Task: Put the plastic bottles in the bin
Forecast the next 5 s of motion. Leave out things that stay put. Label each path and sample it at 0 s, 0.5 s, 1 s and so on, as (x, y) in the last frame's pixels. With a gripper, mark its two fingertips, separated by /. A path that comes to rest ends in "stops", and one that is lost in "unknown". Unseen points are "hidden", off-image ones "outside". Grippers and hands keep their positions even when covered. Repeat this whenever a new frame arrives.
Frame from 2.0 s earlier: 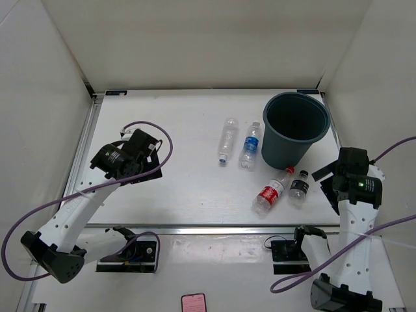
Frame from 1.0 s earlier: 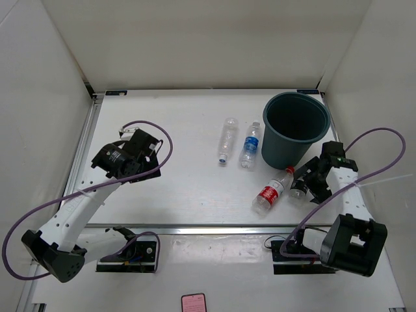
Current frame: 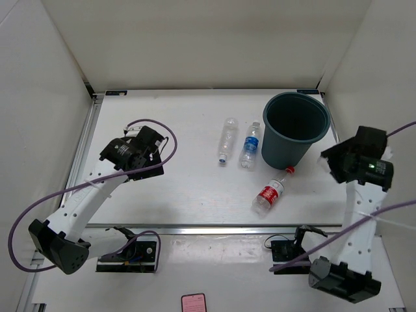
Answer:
small black-label bottle: (332, 156) (332, 97) (278, 124) hidden hidden hidden hidden hidden hidden hidden hidden
red-label bottle: (272, 192) (272, 192) (272, 192) (269, 191) (265, 188) (266, 187) (277, 192) (311, 140) (311, 109) (283, 126) (288, 123)
robot's left gripper: (129, 178)/(155, 172) (129, 175)/(155, 169) (132, 176)/(157, 169) (135, 175)/(159, 169) (135, 178)/(159, 172) (134, 178)/(159, 173) (133, 180)/(157, 174) (134, 181)/(158, 175) (137, 180)/(161, 175) (169, 135)/(191, 128) (202, 130)/(221, 125)
robot's right gripper: (323, 156)/(331, 171) (321, 96)/(329, 110) (319, 100)/(333, 122) (288, 173)/(300, 194) (275, 184)/(289, 202) (268, 174)/(283, 190) (275, 184)/(283, 193) (305, 137)/(313, 147) (316, 93)/(327, 104) (314, 86)/(332, 106) (303, 113)/(320, 131)

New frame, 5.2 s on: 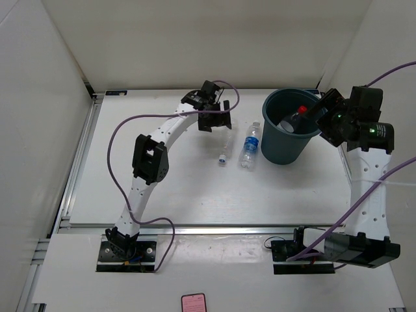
clear unlabelled bottle: (228, 140) (226, 141) (227, 101) (257, 77) (301, 127) (294, 128) stops
blue-label bottle: (250, 146) (250, 146) (250, 146) (250, 146) (250, 146) (250, 146) (250, 146) (251, 146) (243, 126) (223, 78) (266, 71)
robot's left gripper: (212, 130)/(231, 127) (219, 139)/(237, 140) (219, 123)/(233, 121) (256, 45)/(272, 43) (273, 87)/(293, 88) (213, 90)/(234, 88) (221, 133)/(237, 130) (236, 145)/(249, 142) (244, 154)/(250, 151) (222, 83)/(229, 79) (274, 70)/(284, 70)
robot's right gripper: (303, 114)/(321, 132) (304, 115)/(322, 132) (304, 117)/(322, 134) (312, 106)/(331, 124) (325, 97)/(347, 115) (316, 111)/(338, 128) (315, 115)/(337, 132) (313, 117)/(336, 133) (311, 119)/(333, 135) (307, 120)/(328, 136) (317, 107)/(338, 125)

